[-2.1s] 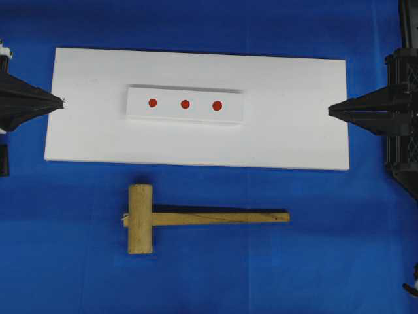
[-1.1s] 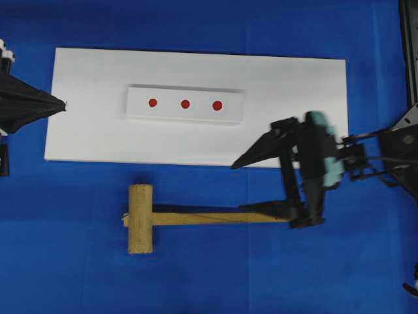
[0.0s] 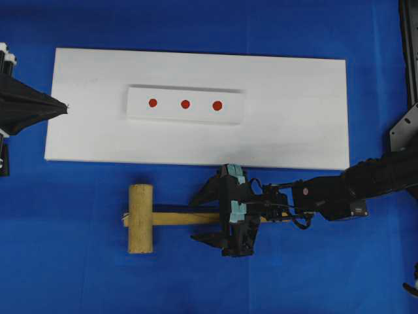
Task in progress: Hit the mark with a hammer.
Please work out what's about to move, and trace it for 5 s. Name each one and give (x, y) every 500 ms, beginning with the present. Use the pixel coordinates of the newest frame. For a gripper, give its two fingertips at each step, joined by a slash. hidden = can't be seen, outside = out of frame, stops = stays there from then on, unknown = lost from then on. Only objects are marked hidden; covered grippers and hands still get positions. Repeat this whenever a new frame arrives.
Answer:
wooden mallet: (206, 218) (206, 218) (205, 215) (204, 212) (208, 158) (209, 120) (209, 113) (208, 105) (208, 97) (208, 100) (208, 103)
robot's left gripper: (65, 104)/(64, 108) (65, 106)/(65, 109) (65, 106)/(65, 109) (65, 106)/(64, 109) (65, 105)/(64, 109) (64, 105)/(64, 109) (65, 106)/(64, 109) (65, 106)/(65, 110) (70, 87)/(67, 112) (75, 74)/(68, 124) (132, 72)/(132, 119)
robot's right gripper: (190, 239)/(193, 202) (193, 222)/(193, 215) (188, 222)/(188, 215) (192, 214)/(192, 205) (195, 156)/(196, 148) (200, 123)/(201, 116) (196, 109)/(196, 101) (191, 94)/(192, 86) (191, 97)/(191, 89) (191, 100)/(191, 92) (191, 103)/(191, 95)

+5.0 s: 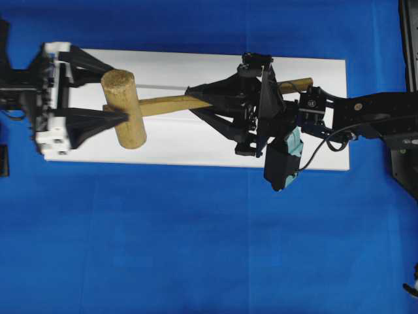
wooden mallet: (208, 103) (208, 103) (208, 103) (207, 103) (205, 105) (205, 110) stops
robot's left gripper: (132, 72)/(132, 119) (154, 86)/(156, 110) (154, 87)/(156, 108) (154, 87)/(156, 108) (153, 91)/(155, 117) (155, 94)/(155, 121) (158, 99)/(158, 127) (158, 98)/(158, 126) (160, 86)/(159, 140) (126, 83)/(125, 136) (69, 84)/(66, 137)
robot's right gripper: (191, 103)/(191, 95) (191, 103)/(191, 95) (191, 104)/(191, 97) (194, 121)/(194, 70) (209, 132)/(211, 75) (211, 133)/(215, 79) (208, 123)/(211, 91) (209, 111)/(210, 107) (210, 111)/(211, 107) (215, 114)/(216, 110) (216, 114)/(217, 110)

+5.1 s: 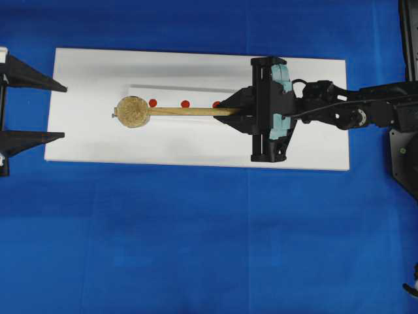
wooden mallet: (206, 112) (209, 94) (215, 92) (223, 101) (236, 94) (249, 97) (254, 107) (281, 94) (287, 102) (287, 103) (279, 103)
robot's right gripper: (216, 114)/(216, 110) (219, 90)/(220, 86) (220, 99)/(221, 96) (224, 109)/(225, 105) (251, 100)/(251, 96) (257, 106)/(258, 102) (257, 114)/(258, 111) (284, 103)/(285, 99) (288, 110)/(289, 106) (289, 118)/(290, 114) (287, 110)/(288, 106)

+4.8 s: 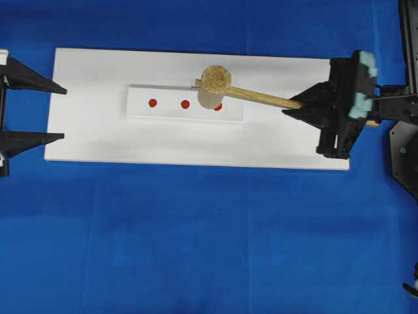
wooden mallet: (286, 100) (270, 107) (218, 128) (217, 128) (216, 128) (216, 128) (216, 127) (217, 128) (217, 129) (217, 132) (217, 135)
robot's left gripper: (68, 87)/(64, 139) (68, 87)/(65, 139) (68, 88)/(65, 139) (91, 90)/(89, 141) (160, 94)/(160, 147) (170, 106)/(169, 141) (170, 111)/(169, 138) (169, 112)/(168, 138) (171, 112)/(175, 131) (169, 123)/(177, 125) (170, 127)/(177, 129)
robot's right gripper: (287, 110)/(287, 107) (269, 117)/(270, 113) (225, 134)/(226, 130) (224, 134)/(225, 130) (224, 134)/(225, 130) (224, 134)/(225, 130) (224, 134)/(225, 130) (219, 152)/(226, 104) (218, 150)/(224, 101) (218, 148)/(224, 99) (213, 142)/(217, 107)

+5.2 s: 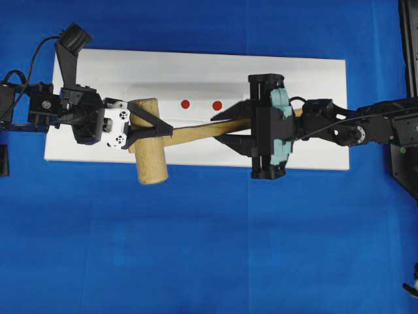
wooden mallet: (217, 135) (218, 137) (216, 136) (224, 138) (246, 134) (238, 165) (222, 204) (213, 217) (209, 220) (206, 223) (206, 223)
robot's left gripper: (169, 126)/(176, 128) (169, 126)/(176, 128) (161, 122)/(174, 129) (152, 123)/(168, 129) (118, 121)/(127, 127) (108, 111)/(115, 130) (107, 79)/(114, 114) (104, 69)/(111, 106) (100, 69)/(108, 106) stops
robot's right gripper: (214, 132)/(215, 123) (214, 137)/(215, 129) (215, 138)/(215, 131) (222, 140)/(223, 133) (247, 137)/(248, 130) (239, 158)/(240, 151) (217, 211)/(217, 204) (206, 220)/(207, 213) (198, 226)/(199, 219) (200, 226)/(200, 220) (199, 239)/(205, 200)

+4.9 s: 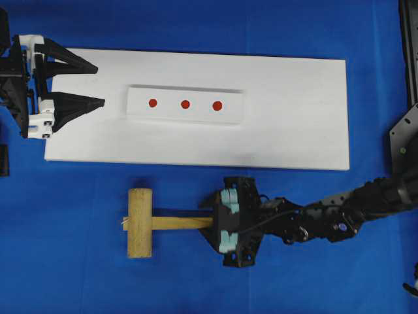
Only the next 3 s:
robot's left gripper: (99, 67)/(108, 104) (99, 68)/(107, 104) (99, 72)/(107, 109) (93, 71)/(97, 114) (66, 68)/(69, 115) (55, 81)/(56, 125) (55, 86)/(56, 130)
robot's right gripper: (200, 236)/(204, 207) (204, 239)/(206, 198) (224, 186)/(229, 142) (285, 141)/(289, 94) (328, 138)/(331, 98) (339, 137)/(343, 101) (339, 137)/(343, 101)

